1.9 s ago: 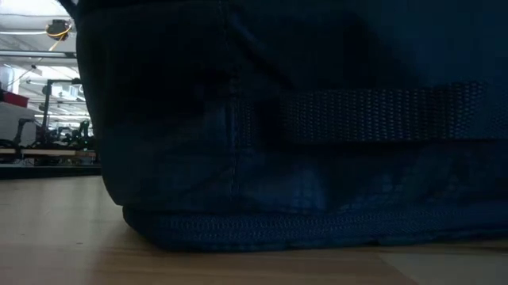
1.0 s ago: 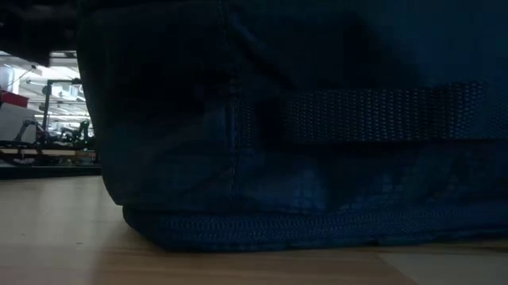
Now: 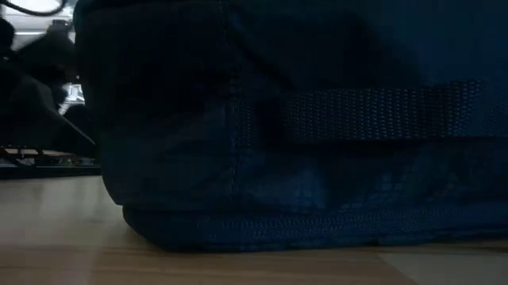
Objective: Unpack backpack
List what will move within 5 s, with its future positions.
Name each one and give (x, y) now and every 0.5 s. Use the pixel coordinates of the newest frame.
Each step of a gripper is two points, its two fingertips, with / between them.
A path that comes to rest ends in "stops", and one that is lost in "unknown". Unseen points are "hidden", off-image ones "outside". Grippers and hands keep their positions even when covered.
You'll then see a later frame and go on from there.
dark blue backpack: (300, 120) (300, 120) (301, 120) (305, 120) (303, 123) (303, 123) (303, 123) (332, 125) (358, 126) (365, 128) (367, 129)
left gripper: (143, 162)/(115, 157) (148, 162)/(127, 158) (150, 161)/(136, 158) (147, 158)/(140, 156) (135, 158)/(129, 156) (127, 161)/(121, 158) (128, 162)/(123, 160) (178, 168)/(173, 165) (223, 169)/(218, 166) (235, 134)/(230, 130) (255, 71)/(248, 67)

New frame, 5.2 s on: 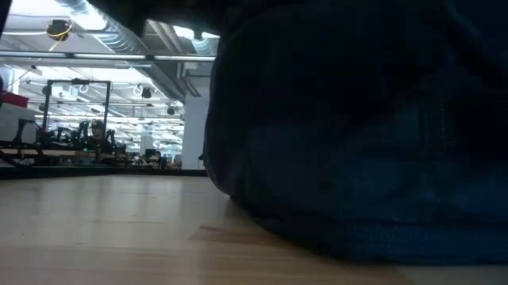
black cable bundle: hidden hidden hidden hidden hidden hidden hidden hidden (149, 55) (116, 82) (92, 121)
left gripper: (266, 44)/(258, 40) (281, 68)/(273, 58) (283, 76)/(278, 66) (277, 75)/(274, 69) (269, 69)/(267, 65) (262, 63)/(260, 59) (262, 20)/(259, 16) outside (151, 65)/(160, 62) (119, 92)/(129, 90) (98, 133)/(108, 131)

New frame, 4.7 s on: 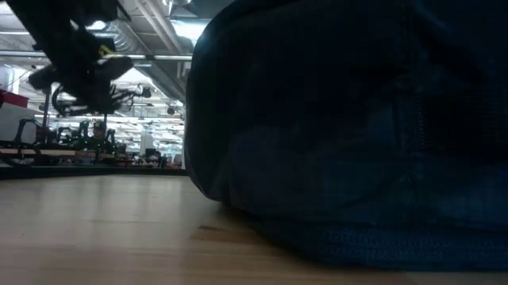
black cable bundle: (94, 100) (91, 136) (89, 159) (89, 164) (89, 166) stops
left gripper: (98, 111)/(108, 108) (98, 148)/(108, 146) (98, 171)/(108, 170) (97, 175)/(107, 174) (97, 177)/(107, 176) (96, 177)/(107, 176) (92, 177)/(111, 176) (84, 176)/(116, 174) (81, 176)/(117, 174) (80, 171)/(118, 168) (94, 150)/(127, 142)

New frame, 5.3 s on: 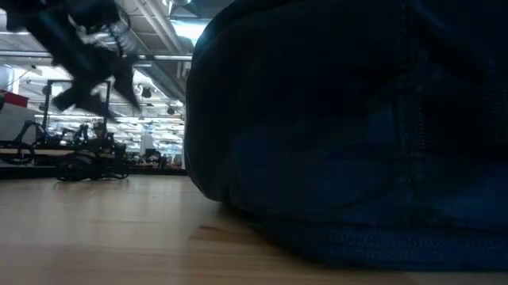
dark blue backpack: (357, 131) (357, 131) (357, 131) (357, 131) (357, 133) (357, 137) (364, 137) (375, 137) (372, 141) (376, 137) (376, 135)
left gripper: (118, 123)/(140, 110) (139, 47)/(187, 13) (190, 65)/(229, 42) (216, 83)/(253, 55) (216, 129)/(256, 95) (211, 153)/(251, 125) (226, 156)/(262, 129) (248, 155)/(279, 129) (239, 171)/(267, 149) (243, 153)/(270, 133) (245, 143)/(270, 126)

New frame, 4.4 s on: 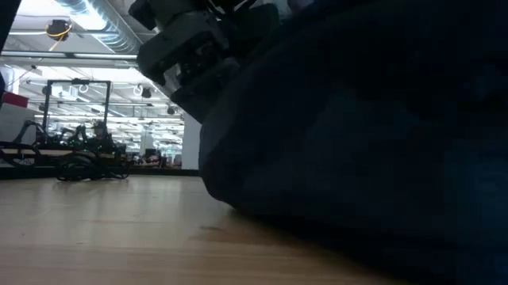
left gripper: (242, 154)/(270, 135) (245, 145)/(270, 127) (247, 136)/(270, 120) (250, 127)/(270, 112) (247, 120)/(269, 108) (235, 120)/(257, 110) (235, 119)/(255, 110) (239, 116)/(257, 108) (242, 113)/(258, 105) (242, 101)/(258, 95) (239, 105)/(255, 98)

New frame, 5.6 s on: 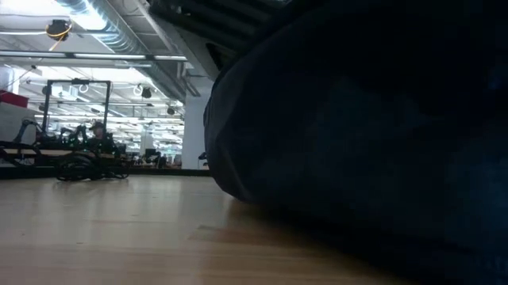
dark blue backpack: (378, 134) (377, 136) (373, 143) (376, 144) (388, 144) (401, 154) (401, 154) (401, 154) (401, 154) (398, 155) (396, 155)
left gripper: (232, 101)/(246, 95) (223, 122)/(238, 114) (199, 152)/(217, 143) (172, 151)/(198, 143) (204, 135)/(205, 103) (216, 134)/(204, 74) (231, 127)/(223, 83) (252, 140)/(251, 121) (275, 180)/(266, 165) (267, 189)/(261, 175) (262, 194)/(258, 180)
right gripper: outside outside (288, 71)/(300, 71) (267, 60)/(279, 59) (237, 23)/(250, 21) (272, 34)/(286, 32) (327, 68)/(338, 66) (376, 83)/(388, 83) (373, 91)/(385, 91) (368, 98)/(380, 98) (365, 103)/(377, 103)

